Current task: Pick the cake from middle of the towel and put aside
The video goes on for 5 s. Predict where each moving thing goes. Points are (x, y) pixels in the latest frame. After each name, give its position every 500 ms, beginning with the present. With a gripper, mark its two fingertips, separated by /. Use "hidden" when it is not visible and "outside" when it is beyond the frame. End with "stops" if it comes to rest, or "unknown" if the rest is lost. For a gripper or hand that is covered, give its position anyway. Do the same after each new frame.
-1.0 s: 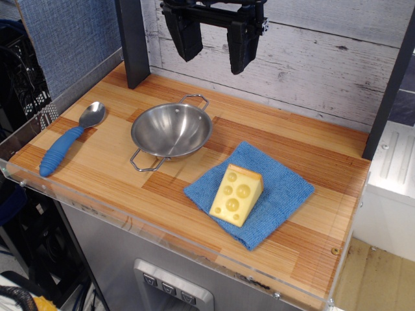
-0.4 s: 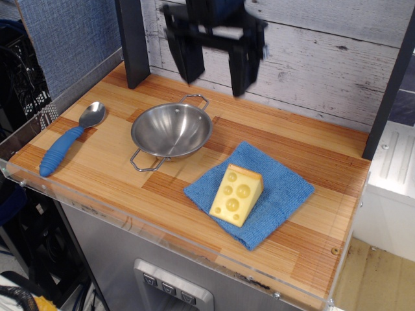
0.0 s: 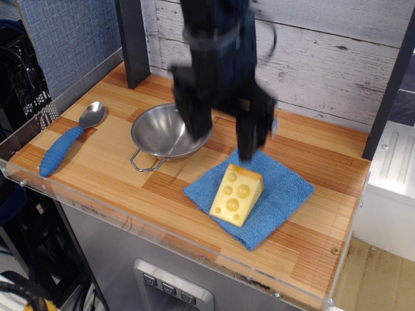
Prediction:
yellow cheese wedge: (237, 194) (237, 194) (240, 195) (247, 195) (244, 190) (168, 142) (108, 117) (109, 123) (110, 130) (118, 135) (119, 135)
steel two-handled bowl: (171, 132) (171, 132) (171, 132) (171, 132) (171, 132) (171, 132) (171, 132) (176, 132) (181, 133) (184, 133) (185, 133)
black robot gripper: (200, 137)/(246, 159) (204, 176)/(251, 198) (221, 184)/(267, 205) (229, 187)/(274, 209) (226, 181)/(268, 203) (153, 135)/(190, 152) (94, 115)/(128, 124) (95, 121)/(128, 131) (95, 127)/(128, 138) (95, 122)/(130, 132) (86, 82)/(127, 91)

